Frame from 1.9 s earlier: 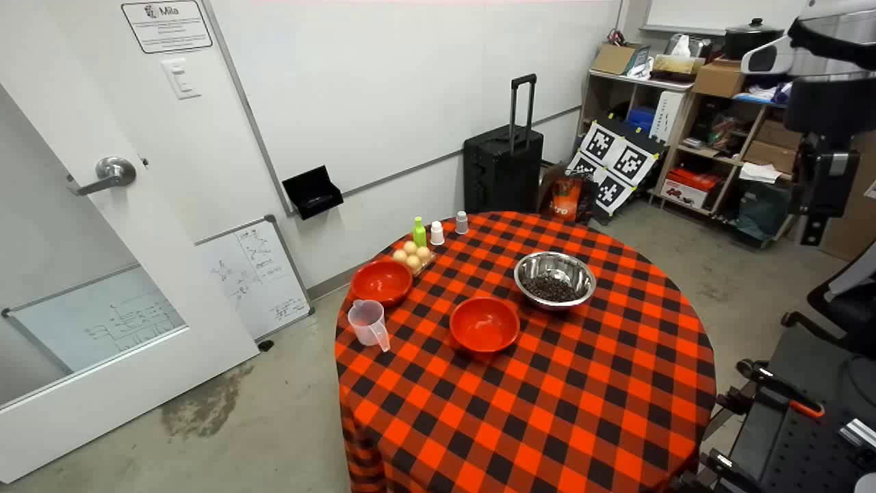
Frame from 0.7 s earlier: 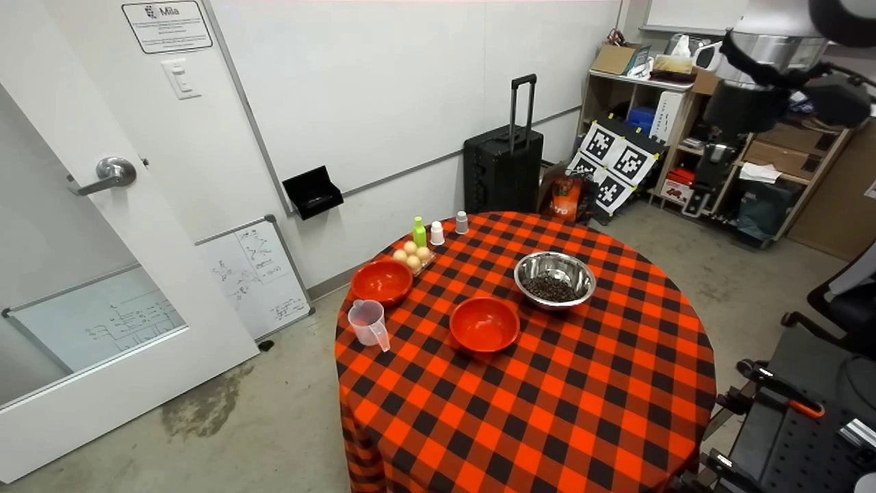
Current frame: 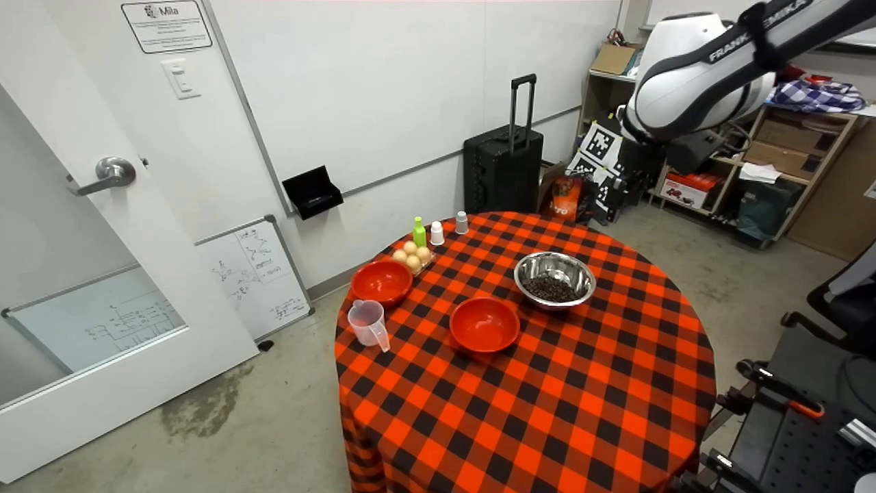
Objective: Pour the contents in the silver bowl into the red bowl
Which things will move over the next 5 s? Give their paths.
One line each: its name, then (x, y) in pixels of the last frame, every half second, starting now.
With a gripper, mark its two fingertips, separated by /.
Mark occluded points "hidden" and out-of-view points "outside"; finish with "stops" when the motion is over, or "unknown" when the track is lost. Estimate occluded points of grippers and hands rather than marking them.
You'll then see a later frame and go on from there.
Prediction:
gripper: (633, 203)/(612, 220) (607, 217)/(588, 231) (598, 225)/(579, 235) (590, 244)/(573, 250) (588, 255)/(571, 261) (588, 267)/(571, 274) (583, 274)/(574, 277) (579, 277)/(578, 277) (580, 274)/(578, 275) (586, 270)/(584, 270) (571, 266)/(569, 267)

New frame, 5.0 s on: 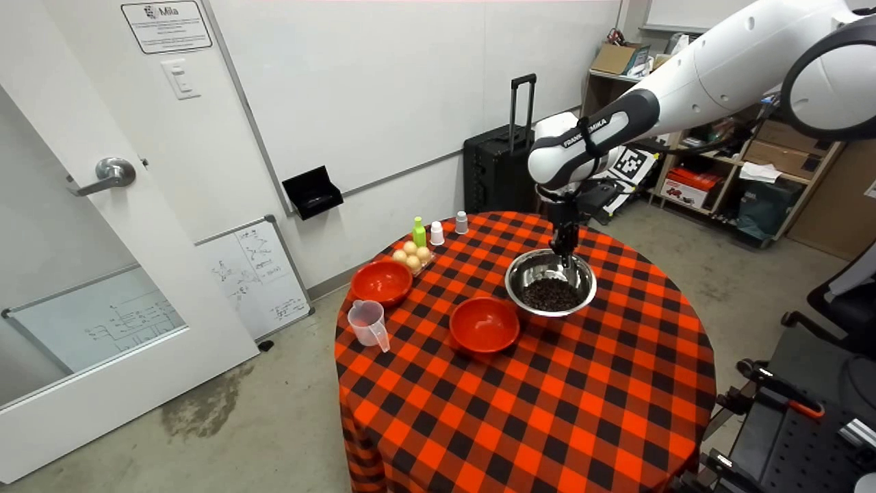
silver bowl: (550, 283) (545, 282) (540, 280) (533, 279) (525, 278) (517, 277) (505, 277) (495, 278) (490, 278) stops
dark brown beans: (550, 294) (547, 292) (543, 289) (537, 288) (528, 288) (519, 288) (507, 288) (496, 289) (492, 291) (491, 295) (487, 313)
gripper: (571, 266)/(569, 267) (561, 262)/(560, 264) (551, 254)/(550, 256) (551, 236)/(551, 238) (539, 231)/(538, 233) (526, 237)/(526, 239) (514, 238)/(514, 241) (506, 237)/(505, 239) (497, 237)/(497, 240) (495, 229)/(495, 232) (494, 231)/(494, 233)

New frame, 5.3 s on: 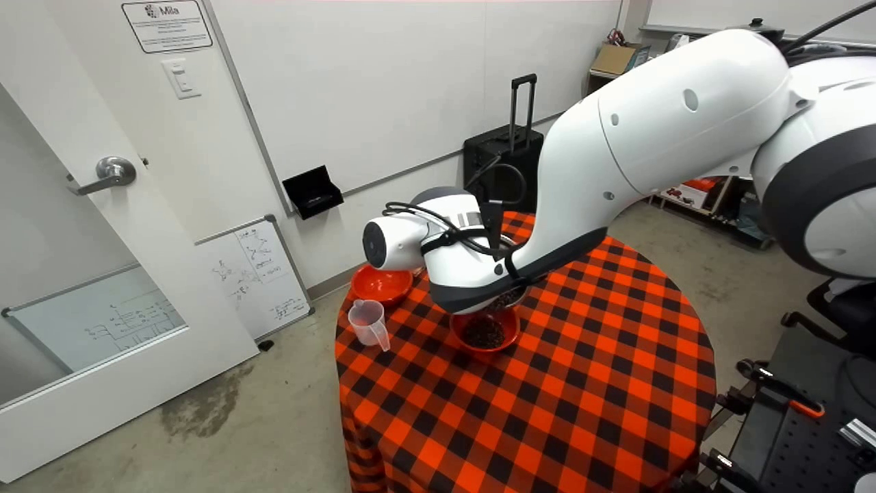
silver bowl: (489, 277) (501, 274) (504, 280) (505, 287) (510, 290) (523, 283) (535, 276) (547, 271) (556, 269) (568, 272) (576, 283)
gripper: (497, 231)/(496, 234) (506, 229)/(506, 232) (516, 230)/(515, 233) (522, 237)/(521, 239) (519, 255)/(518, 258) (522, 254)/(521, 257) (544, 252)/(543, 253) (560, 255)/(560, 256) (571, 256)/(570, 257) (586, 259)/(586, 260) (594, 274)/(593, 274)

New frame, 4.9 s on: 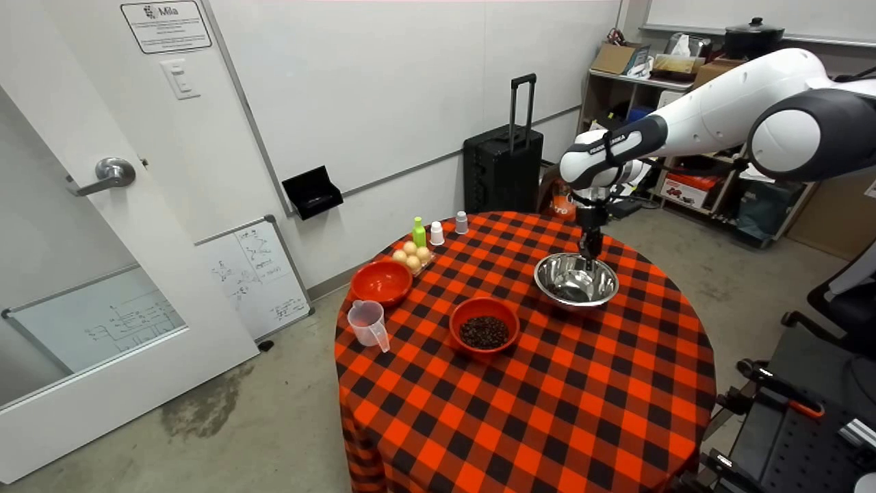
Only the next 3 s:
gripper: (594, 271)/(593, 272) (596, 277)/(591, 280) (588, 256)/(576, 264) (602, 241)/(582, 249) (610, 249)/(590, 260) (623, 256)/(605, 274) (635, 261)/(621, 283)

